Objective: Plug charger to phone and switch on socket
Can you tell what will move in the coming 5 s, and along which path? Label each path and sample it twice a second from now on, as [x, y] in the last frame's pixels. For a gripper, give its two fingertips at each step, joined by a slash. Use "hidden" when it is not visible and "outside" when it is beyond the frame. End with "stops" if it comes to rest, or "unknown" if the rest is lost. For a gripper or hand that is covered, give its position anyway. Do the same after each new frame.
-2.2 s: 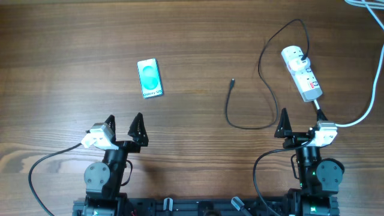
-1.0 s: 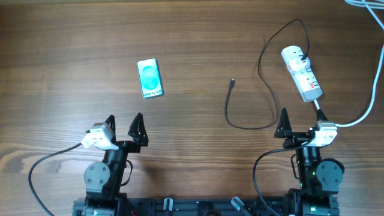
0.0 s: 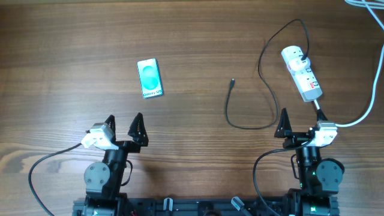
robot's left gripper: [113, 116]/[139, 114] [113, 116]/[139, 114] [112, 116]/[138, 113] [97, 101]/[128, 91] [120, 96]/[147, 83] [123, 91]/[148, 76] [135, 99]/[159, 86] [140, 99]/[163, 86] [136, 91]/[159, 79] [138, 91]/[161, 80] [134, 98]/[159, 88]

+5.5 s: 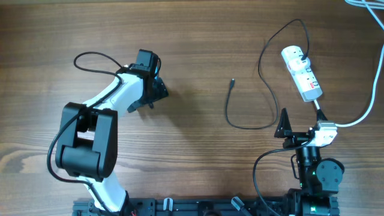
phone with turquoise screen: [149, 78] [148, 78] [148, 79] [149, 79] [151, 79] [153, 83] [153, 103] stops
robot's left gripper: [136, 106]/[160, 95] [155, 110]/[178, 97] [141, 81]/[166, 68] [137, 77]/[162, 70] [143, 86]/[168, 79] [146, 86]/[165, 81] [146, 112]/[164, 107] [145, 110]/[171, 102] stops

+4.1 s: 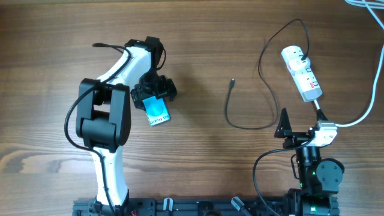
robot's left gripper: [146, 109]/[171, 100] [146, 109]/[171, 100] [146, 109]/[171, 100] [147, 107]/[172, 98] [146, 106]/[171, 97] [143, 106]/[167, 96] [142, 105]/[167, 95] [142, 105]/[167, 95] [142, 104]/[166, 94] [144, 111]/[166, 102] [147, 110]/[164, 103]

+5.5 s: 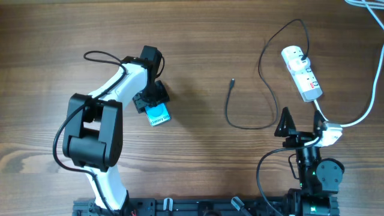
phone with turquoise screen: [154, 106] [154, 107] [154, 107] [155, 108] [161, 110] [169, 113] [171, 114] stops
robot's left gripper: [147, 110]/[163, 103] [146, 111]/[163, 104] [146, 111]/[163, 104] [147, 111]/[163, 104] [153, 112]/[169, 107] [165, 116]/[180, 110] [170, 117]/[185, 112] [170, 117]/[185, 112] [164, 117]/[189, 110] [163, 116]/[188, 110] [156, 114]/[182, 108]
robot's right gripper: [286, 107]/[315, 111] [272, 110]/[291, 113] [255, 92]/[272, 93] [214, 107]/[226, 103] [174, 122]/[185, 117] [170, 122]/[181, 118] [172, 123]/[178, 122] [174, 123]/[178, 123] stops

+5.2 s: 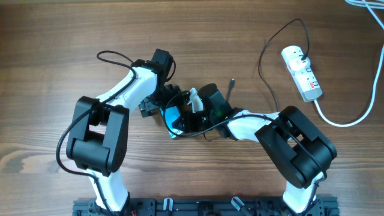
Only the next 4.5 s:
phone with turquoise screen: [172, 116] [172, 116] [172, 116] [167, 101] [170, 85] [174, 77] [174, 73] [174, 76] [175, 79] [173, 89]
robot's left gripper: [152, 113]/[177, 105] [154, 101]/[177, 87] [159, 99]/[179, 86] [156, 80]/[178, 73] [148, 67]/[163, 65] [167, 73]/[180, 73] [171, 68]/[179, 68] [173, 73]/[178, 72] [177, 75]/[179, 75] [177, 91]/[177, 91]
robot's right gripper: [173, 125]/[174, 125] [174, 124]/[174, 124] [174, 124]/[174, 124] [163, 112]/[164, 112] [175, 95]/[175, 95] [175, 91]/[174, 91] [173, 89]/[173, 89] [171, 93]/[171, 93] [172, 94]/[172, 93] [173, 106]/[171, 105]

